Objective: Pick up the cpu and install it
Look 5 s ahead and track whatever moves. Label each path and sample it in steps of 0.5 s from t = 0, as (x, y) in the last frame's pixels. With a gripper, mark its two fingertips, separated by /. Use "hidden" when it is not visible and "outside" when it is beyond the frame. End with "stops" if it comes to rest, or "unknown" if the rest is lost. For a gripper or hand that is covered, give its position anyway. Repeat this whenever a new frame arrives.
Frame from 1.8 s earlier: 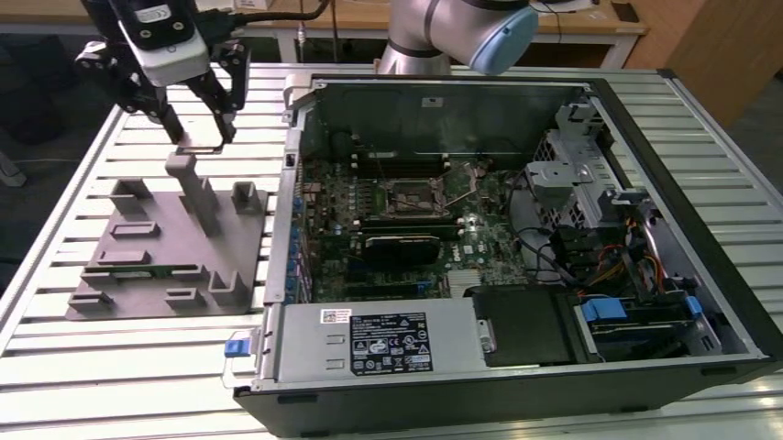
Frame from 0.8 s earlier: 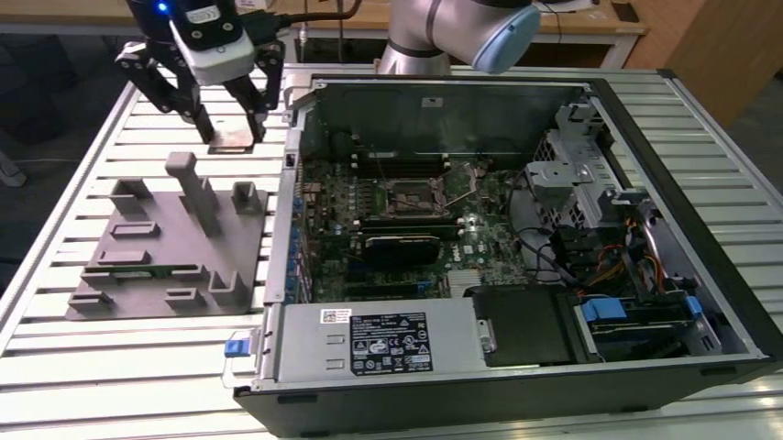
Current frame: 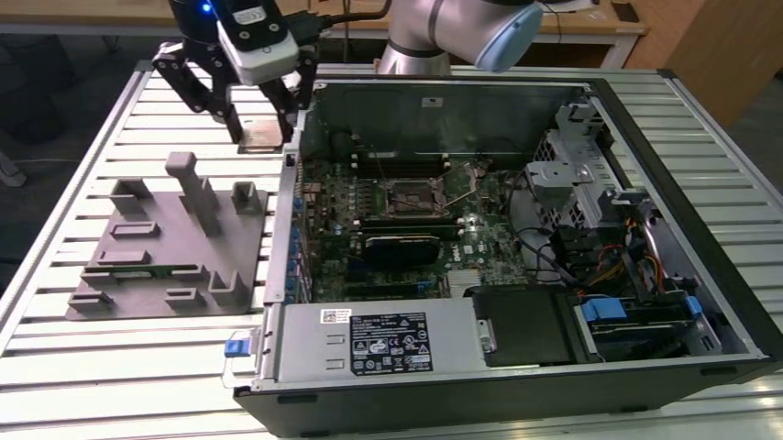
silver square CPU: (259, 136) (276, 136) (293, 136) (310, 135) (328, 135) (345, 135) (362, 134) (383, 134) (399, 134) (412, 135) (420, 138)
gripper: (287, 137)/(244, 138) (301, 137)/(259, 138) (316, 137)/(274, 138) (331, 137)/(289, 138) (348, 137)/(307, 138) (367, 137)/(325, 138) (385, 137)/(344, 138) (405, 137)/(364, 138) (421, 137)/(381, 138) (434, 137)/(394, 138) (440, 140)/(401, 141)

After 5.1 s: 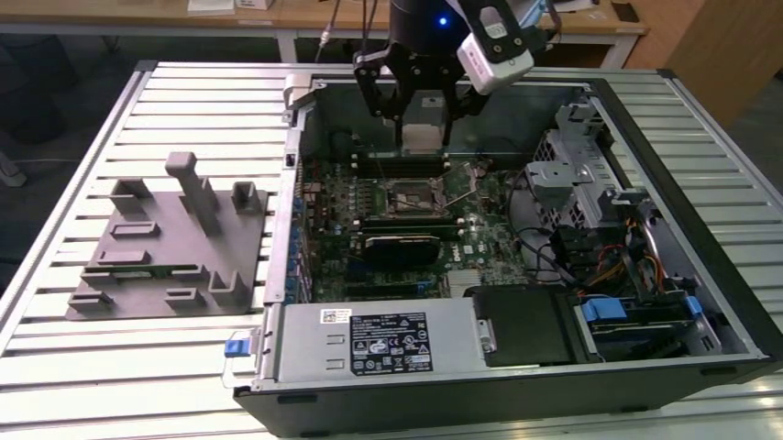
silver square CPU: (422, 138) (421, 142) (420, 147) (419, 151) (419, 156) (418, 157) (417, 159) (416, 160) stops
gripper: (441, 142)/(401, 142) (441, 147)/(401, 148) (439, 152)/(401, 153) (438, 156)/(400, 157) (436, 158)/(399, 158) (435, 157)/(399, 158) (433, 156)/(398, 157) (432, 158)/(397, 158) (431, 161)/(397, 162) (430, 165)/(397, 166) (430, 168)/(397, 168)

